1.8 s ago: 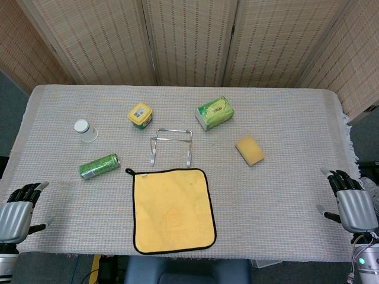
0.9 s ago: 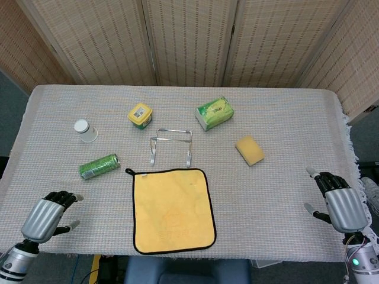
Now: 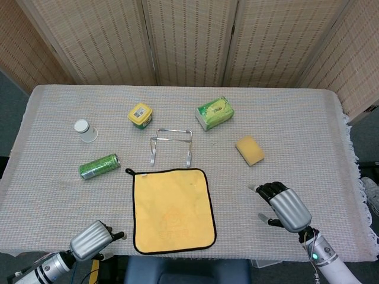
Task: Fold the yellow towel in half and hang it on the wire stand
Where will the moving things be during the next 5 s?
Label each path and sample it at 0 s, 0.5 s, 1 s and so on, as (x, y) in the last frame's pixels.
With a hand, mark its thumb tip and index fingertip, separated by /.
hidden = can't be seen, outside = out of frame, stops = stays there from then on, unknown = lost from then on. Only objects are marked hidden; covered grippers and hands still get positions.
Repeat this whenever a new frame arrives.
yellow and dark grey towel: (173, 211) (173, 211) (173, 211) (173, 211) (173, 211) (173, 210) (173, 210) (173, 210) (173, 210) (173, 208) (172, 203)
left hand: (112, 254)/(125, 237) (127, 258)/(141, 242) (132, 256)/(145, 242) (137, 254)/(148, 241) (140, 250)/(148, 240) (141, 248)/(148, 240) (141, 247)/(147, 239) (140, 247)/(146, 239) (140, 247)/(147, 239) (138, 243)/(146, 235) (138, 231)/(144, 223)
right hand: (259, 215)/(249, 186) (246, 222)/(235, 196) (246, 223)/(235, 198) (248, 223)/(237, 198) (248, 223)/(237, 198) (235, 231)/(222, 209) (215, 247)/(199, 229) (210, 247)/(196, 234) (210, 247)/(198, 235) (208, 240)/(198, 230) (205, 227)/(197, 218)

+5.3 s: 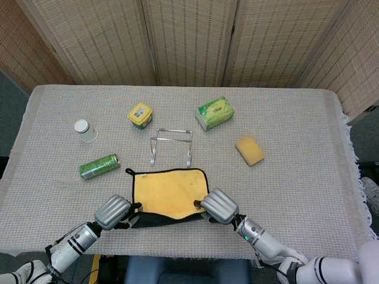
yellow and dark grey towel: (171, 198) (169, 195) (170, 193) (170, 192) stops
left hand: (138, 218)/(141, 208) (136, 203)/(139, 194) (138, 194)/(142, 184) (139, 187)/(144, 176) (136, 183)/(143, 170) (134, 184)/(143, 156) (131, 184)/(138, 152) (127, 183)/(132, 150) (124, 182)/(128, 149) (121, 182)/(126, 149) (121, 182)/(125, 150)
right hand: (203, 214)/(197, 206) (199, 204)/(194, 195) (198, 193)/(193, 184) (197, 186)/(192, 176) (194, 183)/(189, 173) (193, 179)/(189, 169) (193, 176)/(189, 164) (193, 175)/(187, 159) (197, 178)/(185, 159) (201, 183)/(195, 175) (201, 183)/(194, 176)

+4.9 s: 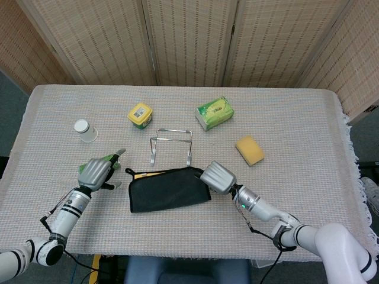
yellow and dark grey towel: (169, 189) (169, 189) (169, 189) (167, 187) (177, 169) (174, 156) (173, 146) (169, 140) (166, 138) (165, 137) (167, 148)
left hand: (121, 182)/(125, 150) (121, 183)/(125, 150) (120, 183)/(124, 150) (115, 182)/(118, 149) (111, 180)/(113, 146) (109, 181)/(111, 147) (105, 182)/(107, 149) (104, 183)/(106, 149) (102, 183)/(104, 150) (99, 183)/(101, 150) (96, 181)/(96, 145)
right hand: (201, 183)/(195, 175) (198, 185)/(192, 178) (198, 184)/(192, 177) (196, 177)/(189, 172) (190, 151)/(184, 144) (181, 135)/(175, 127) (175, 120)/(169, 111) (164, 112)/(158, 104) (160, 108)/(155, 99) (159, 109)/(147, 86) (173, 112)/(158, 85)

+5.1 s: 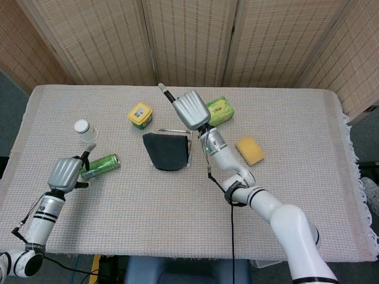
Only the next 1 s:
left hand: (95, 180)/(95, 144) (83, 180)/(80, 144) (78, 188)/(72, 152)
right hand: (175, 112)/(160, 85) (220, 135)/(210, 112) (287, 169)/(282, 145)

